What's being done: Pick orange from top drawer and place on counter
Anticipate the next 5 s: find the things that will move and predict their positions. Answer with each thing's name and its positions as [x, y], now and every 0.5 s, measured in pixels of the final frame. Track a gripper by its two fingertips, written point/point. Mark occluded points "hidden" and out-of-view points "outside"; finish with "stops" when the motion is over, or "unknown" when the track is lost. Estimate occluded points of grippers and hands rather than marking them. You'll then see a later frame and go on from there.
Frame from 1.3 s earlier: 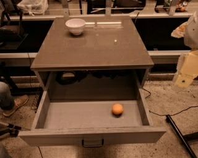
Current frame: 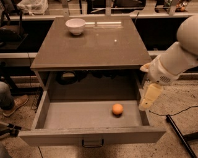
orange: [118, 109] [118, 109] [118, 109] [118, 109] [118, 109] [118, 109] [118, 109] [118, 109] [118, 109] [118, 108] [123, 104]
robot gripper: [142, 109]/[141, 69] [135, 112]/[135, 73] [130, 113]/[130, 75] [125, 113]/[126, 77] [122, 115]/[123, 80] [118, 117]/[120, 84] [116, 120]/[118, 88] [116, 121]/[117, 90] [115, 118]/[115, 97] [114, 114]/[114, 103] [119, 110]/[119, 98]

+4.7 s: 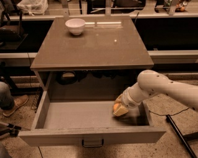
orange: [119, 108] [126, 101] [132, 94] [132, 89] [133, 73] [132, 58] [127, 49] [119, 46] [113, 45] [109, 45] [102, 43]
robot gripper: [114, 114]/[115, 103] [122, 108]/[121, 96] [127, 101]/[127, 88] [126, 96]/[127, 83] [127, 79]/[129, 67] [125, 62]/[129, 52] [120, 52]/[126, 44] [112, 47]/[118, 41] [105, 46]/[112, 40] [102, 48]/[116, 38] [103, 50]/[122, 37]

